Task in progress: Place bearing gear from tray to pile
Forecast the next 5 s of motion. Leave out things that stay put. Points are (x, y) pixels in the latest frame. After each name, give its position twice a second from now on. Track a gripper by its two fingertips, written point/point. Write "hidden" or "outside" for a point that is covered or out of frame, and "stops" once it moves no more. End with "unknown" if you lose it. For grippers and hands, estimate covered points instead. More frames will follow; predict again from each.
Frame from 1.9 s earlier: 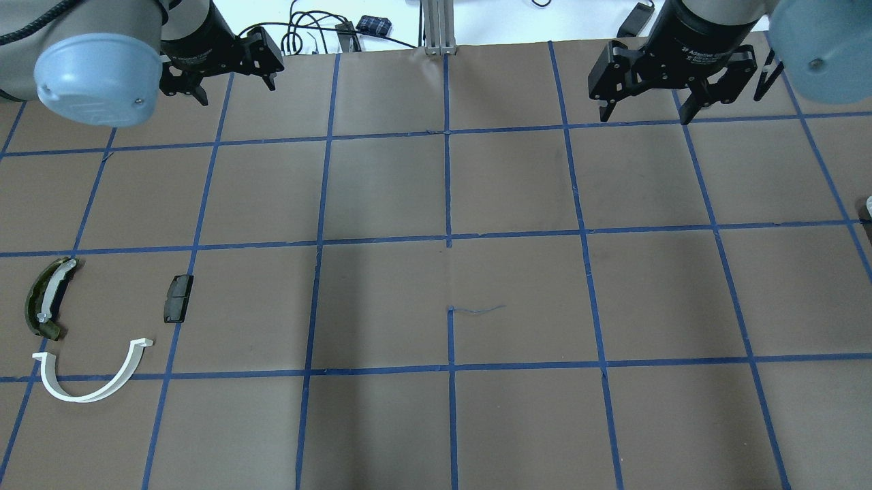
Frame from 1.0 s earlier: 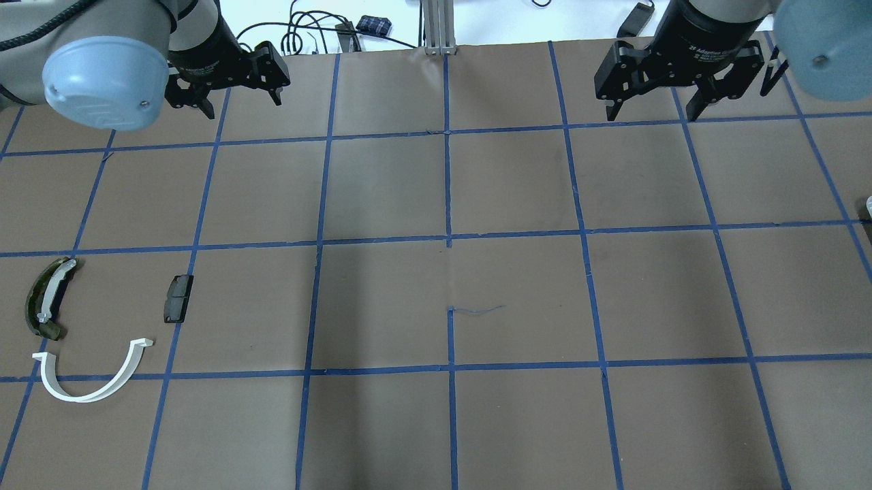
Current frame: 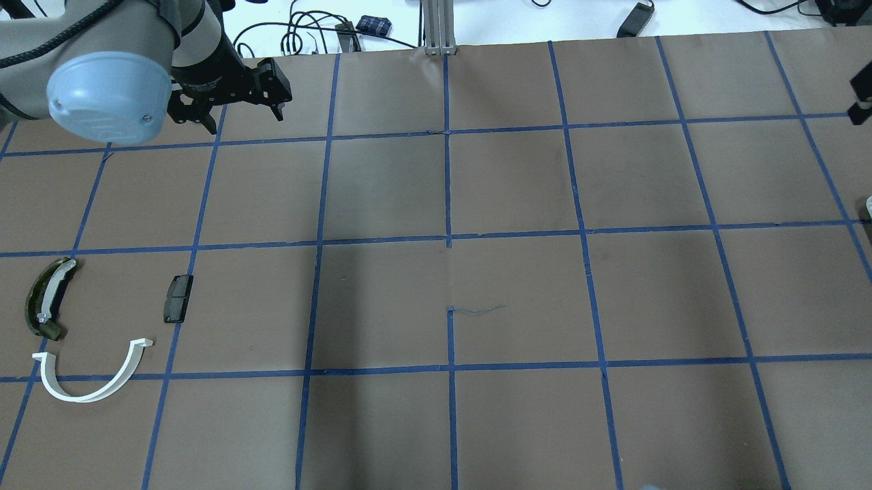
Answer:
robot's left gripper: (217, 128)/(277, 115) (218, 130)/(278, 117) (217, 136)/(279, 124) (216, 153)/(280, 140) (209, 149)/(274, 135) (203, 144)/(269, 130) (183, 141)/(253, 127) (198, 140)/(265, 125) (191, 160)/(262, 159) (167, 166)/(240, 166) (159, 165)/(232, 164)
robot's right gripper: (861, 114)/outside outside outside outside outside outside outside outside outside outside outside

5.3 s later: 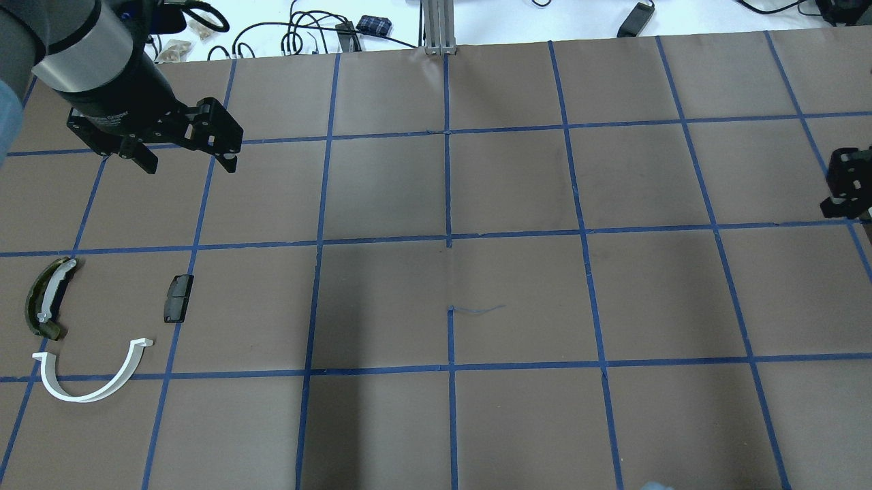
small black bearing gear: (837, 210) (654, 200) hidden hidden hidden (441, 265) stops
robot's left gripper: (159, 168)/(232, 166) (160, 167)/(232, 166) (161, 169)/(233, 167) (162, 170)/(234, 168) (161, 170)/(234, 168) (165, 170)/(237, 168) (224, 164)/(286, 157) (324, 188)/(377, 181) (392, 240)/(442, 233) (410, 263)/(457, 255) (416, 274)/(462, 266)
robot's right gripper: (837, 210)/(856, 211) (647, 198)/(665, 202) (499, 216)/(515, 217) (454, 240)/(468, 240) (439, 249)/(452, 248) (434, 215)/(481, 214) (508, 159)/(567, 158) (612, 143)/(680, 139) (747, 147)/(822, 137) outside outside

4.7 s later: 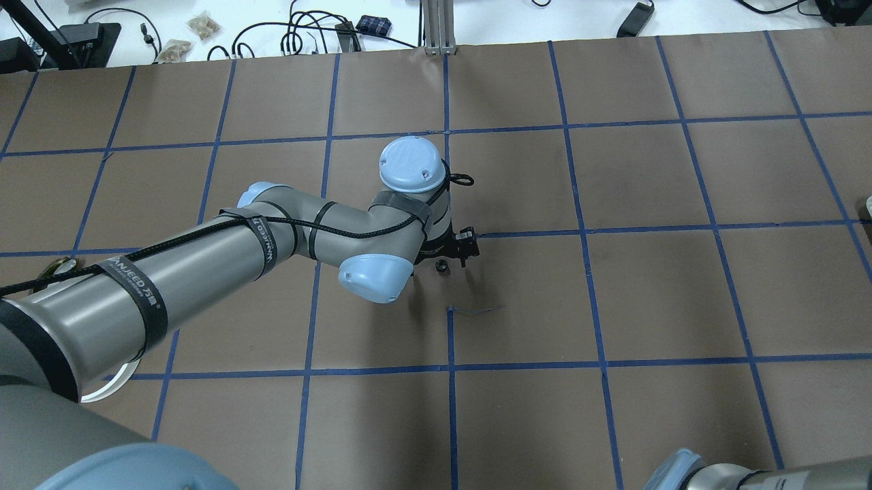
small black bearing gear: (441, 265) (441, 265) (412, 254) (378, 240) (268, 239) (159, 269) (121, 299) (136, 308) stops
small black bearing gear: hidden hidden hidden hidden hidden hidden hidden hidden hidden (837, 153) (612, 160)
robot's left gripper: (414, 270)/(460, 262) (423, 272)/(458, 266) (436, 266)/(448, 264) (399, 241)/(412, 239) (267, 241)/(281, 241) (155, 271)/(169, 271) (118, 304)/(130, 304) (111, 294)/(133, 294) (120, 252)/(159, 254) (171, 222)/(210, 217) (213, 219)/(255, 206)
robot's right gripper: outside outside outside outside outside outside outside outside outside (838, 149)/(855, 145) (607, 157)/(625, 158)

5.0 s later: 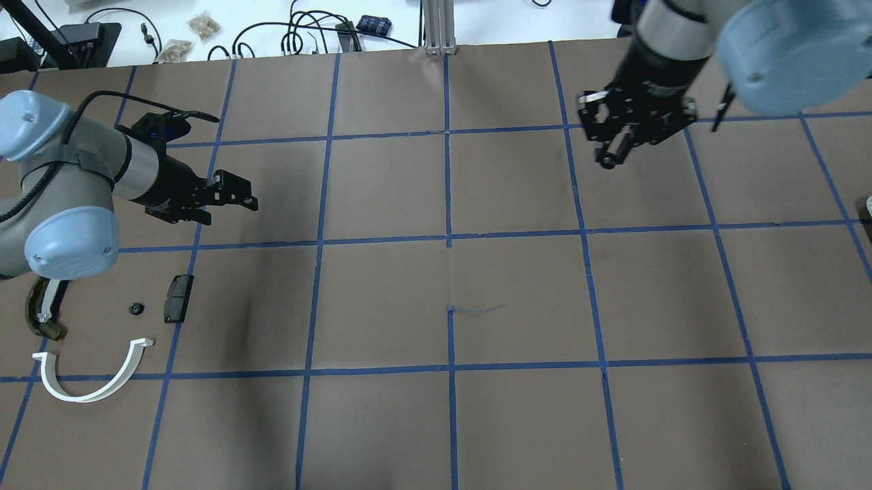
small black bearing gear: (608, 161) (556, 191) (504, 222) (451, 253) (442, 258) (441, 259) (441, 259) (441, 259) (441, 259) (438, 257) (404, 241)
robot's left gripper: (213, 219)/(255, 206) (232, 227)/(274, 211) (261, 240)/(301, 222) (281, 239)/(322, 220) (315, 239)/(362, 225) (357, 244)/(406, 229) (393, 246)/(440, 233) (411, 259)/(451, 246) (417, 265)/(453, 254) (434, 265)/(448, 261) (398, 246)/(414, 243)
robot's right gripper: (604, 158)/(621, 159) (466, 214)/(480, 214) (437, 246)/(450, 246) (423, 193)/(470, 196) (493, 105)/(555, 112) (559, 75)/(632, 78) (576, 121)/(651, 127) (573, 127)/(647, 133) (577, 124)/(650, 123) (578, 126)/(652, 124) (576, 133)/(648, 128)

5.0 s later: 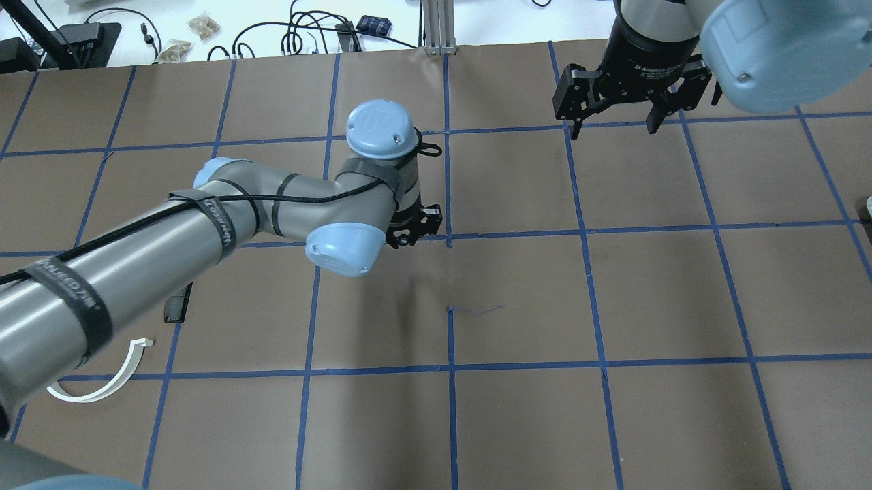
small black bearing gear: (403, 241) (282, 233) (172, 270) (98, 304) (103, 307) (108, 309) (119, 303) (127, 302) stops
robot's left gripper: (396, 246)/(412, 243) (279, 236)/(296, 236) (162, 274)/(179, 276) (88, 314)/(103, 316) (106, 323)/(120, 325) (106, 313)/(120, 315) (112, 306)/(126, 308) (113, 298)/(135, 300) (111, 253)/(157, 256) (146, 197)/(208, 188) (162, 162)/(234, 153)

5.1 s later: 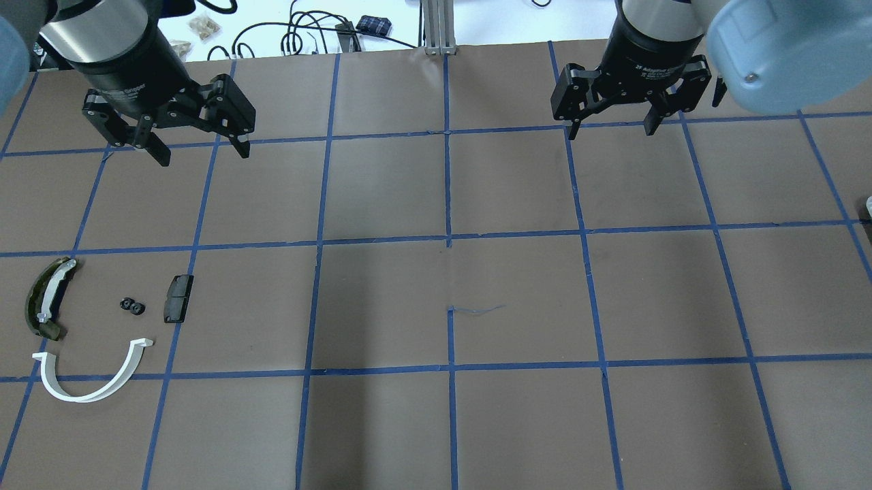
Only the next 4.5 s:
robot's left gripper: (171, 160)/(244, 152) (182, 155)/(256, 149) (184, 151)/(257, 145) (185, 151)/(258, 145) (185, 151)/(258, 145) (186, 147)/(258, 141) stops

